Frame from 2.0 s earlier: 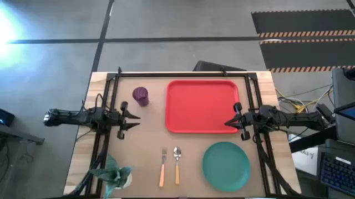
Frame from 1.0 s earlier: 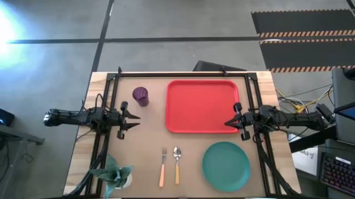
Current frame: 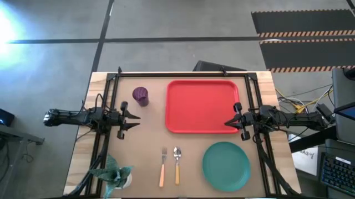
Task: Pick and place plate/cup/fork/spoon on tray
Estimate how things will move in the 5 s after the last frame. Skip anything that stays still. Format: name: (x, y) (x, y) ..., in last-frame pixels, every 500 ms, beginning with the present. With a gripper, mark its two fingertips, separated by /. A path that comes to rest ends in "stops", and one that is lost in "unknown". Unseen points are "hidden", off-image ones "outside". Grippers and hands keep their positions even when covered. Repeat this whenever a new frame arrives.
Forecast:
robot's left gripper: (141, 119)/(140, 124) (141, 119)/(140, 124) (140, 118)/(140, 122) (140, 117)/(139, 120) (140, 117)/(139, 120) (139, 115)/(139, 119) (138, 114)/(137, 117) (139, 112)/(138, 115) (140, 114)/(139, 117) (142, 111)/(142, 116) (138, 97)/(141, 105)

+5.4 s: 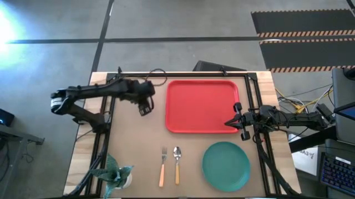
purple cup: hidden (141, 96) (141, 96) hidden (171, 83) (176, 90) stops
robot's left gripper: (144, 96)/(147, 103) (144, 96)/(147, 102) (144, 101)/(146, 105) (148, 99)/(148, 99) (173, 81)/(173, 81) (178, 94)/(178, 94) (179, 93)/(179, 93) (177, 92)/(177, 92) (176, 94)/(176, 94) (181, 91)/(181, 94) (177, 73)/(178, 78)

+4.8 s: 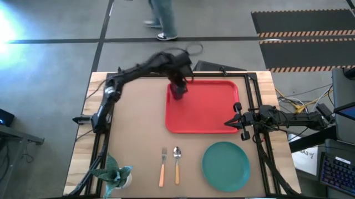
robot's left gripper: (181, 81)/(182, 86) (155, 77)/(155, 83) (145, 92)/(143, 98) (148, 93)/(147, 99) (149, 92)/(148, 98) (149, 92)/(148, 98) (148, 93)/(147, 99) (140, 94)/(139, 100) (137, 95)/(136, 102) (141, 97)/(139, 104) (142, 99)/(141, 106)
robot's right gripper: (224, 125)/(224, 125) (224, 124)/(224, 124) (223, 113)/(223, 113) (223, 113)/(223, 113) (223, 113)/(223, 113) (224, 113)/(224, 113) (235, 108)/(233, 105) (234, 128)/(236, 125) (241, 150)/(243, 145) (241, 154)/(246, 148) (238, 154)/(243, 148)

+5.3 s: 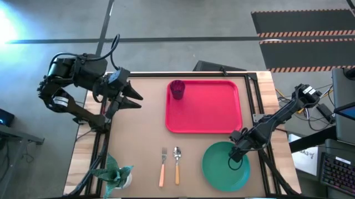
green plate: (226, 166) (223, 169) (205, 149) (216, 103) (214, 103) (210, 108) (205, 109) (201, 112) stops
robot's right gripper: (235, 156)/(239, 151) (236, 157)/(236, 156) (226, 133)/(226, 133) (239, 96)/(239, 96) (231, 96)/(231, 96) (228, 101)/(228, 101) (223, 102)/(223, 102) (216, 107)/(217, 107) (217, 105)/(218, 105) (217, 105)/(219, 104) (212, 95)/(216, 93)

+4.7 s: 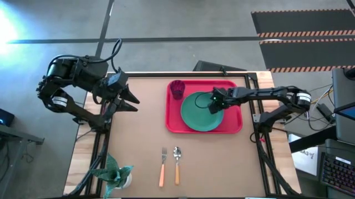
purple cup: (177, 90) (177, 90) (177, 90) (177, 90) (173, 91) (169, 97) (165, 101) stops
green plate: (202, 112) (201, 112) (201, 112) (200, 112) (195, 115) (192, 120) (190, 124) stops
red tray: (204, 106) (204, 106) (204, 106) (203, 107) (198, 110) (195, 115) (192, 119) stops
robot's left gripper: (139, 103)/(137, 109) (148, 97)/(149, 103) (170, 122)/(170, 122) (172, 125)/(172, 125) (164, 127)/(164, 127) (161, 136)/(161, 136) (160, 139)/(160, 139) (155, 109)/(155, 109) (137, 105)/(137, 105) (133, 100)/(133, 100) (134, 101)/(134, 101)
robot's right gripper: (216, 105)/(219, 103) (216, 83)/(220, 81) (233, 75)/(233, 74) (228, 77)/(228, 77) (228, 77)/(228, 77) (228, 78)/(228, 78) (227, 81)/(227, 81) (215, 100)/(215, 99) (189, 131)/(189, 131) (181, 169)/(181, 168) (181, 174)/(183, 170)

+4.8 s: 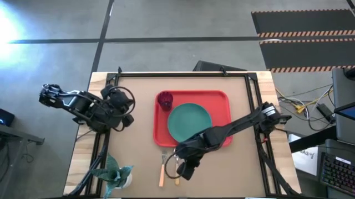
spoon with yellow handle: (177, 165) (177, 165) (177, 165) (177, 165) (177, 165) (177, 165) (177, 165) (177, 165) (179, 166) (181, 166) (185, 167)
robot's right gripper: (185, 175)/(186, 173) (181, 170)/(185, 165) (177, 176)/(183, 171) (173, 168)/(180, 166) (174, 169)/(181, 168) (175, 167)/(182, 166) (172, 167)/(179, 167) (176, 170)/(182, 170) (182, 173)/(186, 173) (184, 173)/(188, 173) (187, 175)/(188, 175)

